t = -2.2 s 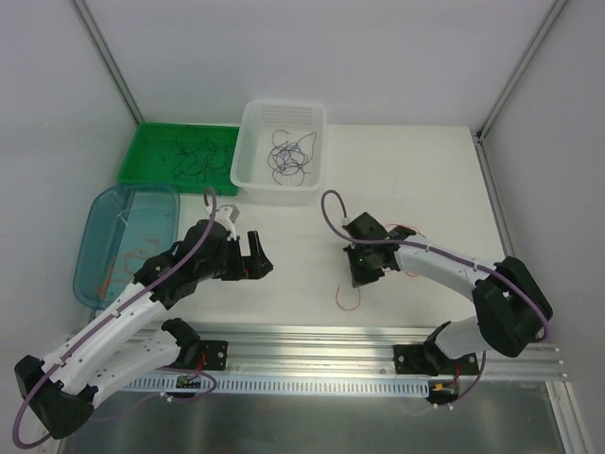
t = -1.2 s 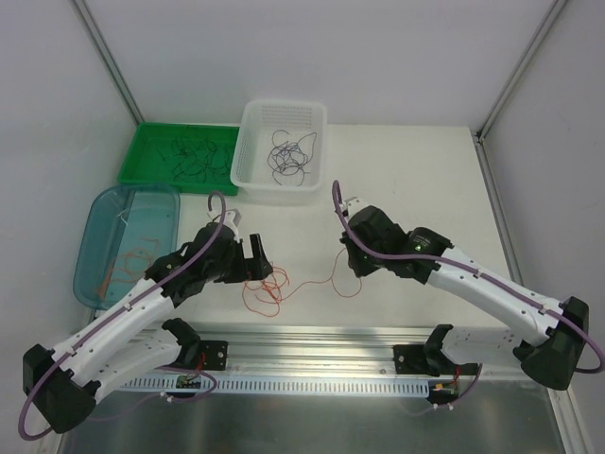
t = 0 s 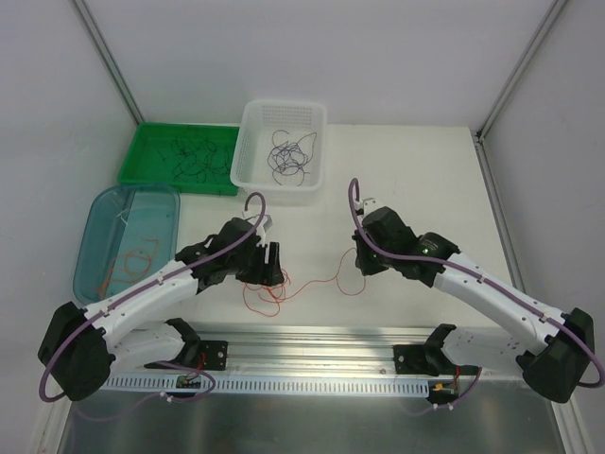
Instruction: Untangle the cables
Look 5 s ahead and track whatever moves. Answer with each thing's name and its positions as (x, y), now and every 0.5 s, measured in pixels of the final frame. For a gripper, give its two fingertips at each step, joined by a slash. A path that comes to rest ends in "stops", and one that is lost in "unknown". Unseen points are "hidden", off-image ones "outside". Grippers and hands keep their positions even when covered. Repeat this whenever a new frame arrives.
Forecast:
long orange cable: (265, 291) (266, 291) (269, 268) (267, 244) (258, 244) (255, 242) (255, 241) (253, 241) (251, 238) (237, 234) (201, 242)
short orange cable: (323, 281) (325, 280) (351, 258) (385, 237) (362, 256) (354, 260) (354, 261) (355, 263) (361, 261) (401, 242) (431, 235)
robot's left gripper: (264, 275)/(283, 279) (268, 290)/(282, 294) (269, 270)/(270, 270) (202, 214)/(203, 214) (211, 211)/(212, 211) (217, 214)/(218, 214) (214, 213)/(216, 213) (213, 213)/(214, 213) (203, 210)/(205, 209) (143, 210)/(144, 209) (159, 204)/(161, 203)
robot's right gripper: (358, 263)/(358, 263) (359, 263)/(359, 263) (389, 251)/(389, 251) (466, 223)/(466, 223) (387, 244)/(408, 248) (300, 249)/(315, 238) (304, 257)/(315, 255) (295, 247)/(301, 247) (309, 256)/(309, 256) (434, 196)/(434, 196) (421, 193)/(421, 193)

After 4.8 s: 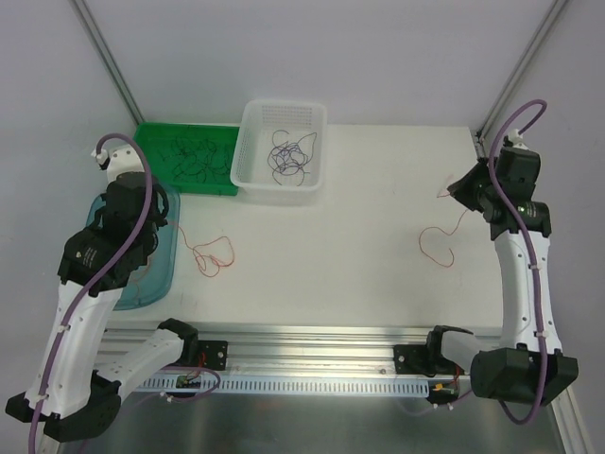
long orange cable: (198, 243) (208, 238) (223, 262) (227, 267) (233, 270) (239, 259) (208, 180) (136, 230) (142, 244) (144, 244) hidden
short orange cable: (444, 232) (405, 243) (397, 266) (394, 273) stops
robot's left gripper: (141, 207)/(142, 206) (200, 208)/(201, 208) (218, 247)/(224, 246) (198, 258)/(230, 245) (215, 266)/(237, 257) (232, 237)/(233, 237) (174, 119)/(176, 118) (82, 142)/(84, 141) (102, 210)/(129, 196) (156, 211)/(190, 199) (195, 237)/(226, 232)
robot's right gripper: (451, 188)/(451, 188) (378, 224)/(378, 224) (371, 259)/(371, 259) (359, 271)/(376, 271) (351, 272)/(376, 269) (353, 273)/(378, 271) (356, 274)/(381, 272) (357, 278)/(383, 275) (363, 278)/(389, 276) (398, 261)/(429, 267) (411, 265)/(438, 282)

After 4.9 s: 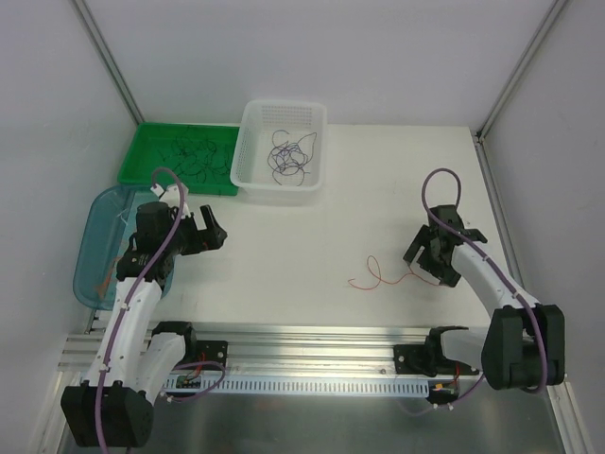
short orange cable: (394, 275) (394, 275) (394, 275) (352, 278) (309, 281) (304, 267) (294, 278) (296, 269) (251, 220) (166, 225) (154, 227)
robot's left gripper: (194, 237)/(225, 232) (196, 237)/(226, 232) (196, 237)/(226, 232) (203, 237)/(233, 235) (229, 238)/(254, 244) (268, 257)/(288, 271) (294, 255)/(314, 272) (298, 253)/(299, 254) (236, 197)/(237, 197) (126, 183)/(127, 183) (116, 203)/(120, 202)
robot's right gripper: (411, 264)/(439, 280) (403, 270)/(428, 284) (403, 273)/(403, 274) (352, 250)/(352, 250) (316, 254)/(316, 254) (306, 238)/(306, 238) (298, 236)/(298, 236) (306, 244)/(320, 241) (353, 252)/(387, 242) (373, 264)/(409, 255) (371, 272)/(405, 261)

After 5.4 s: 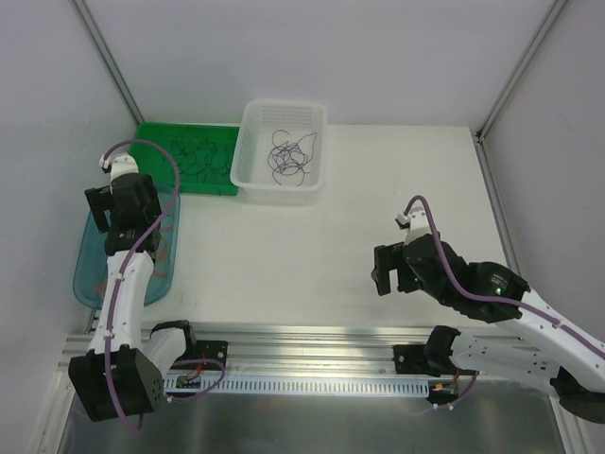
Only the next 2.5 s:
robot's left gripper: (100, 213)/(136, 202) (106, 208)/(150, 197) (102, 245)/(152, 241) (93, 281)/(142, 273) stops
robot's right gripper: (374, 273)/(409, 262) (410, 266)/(447, 261) (466, 262)/(504, 267) (480, 268)/(516, 274) (475, 268)/(512, 273) (474, 268)/(510, 273)

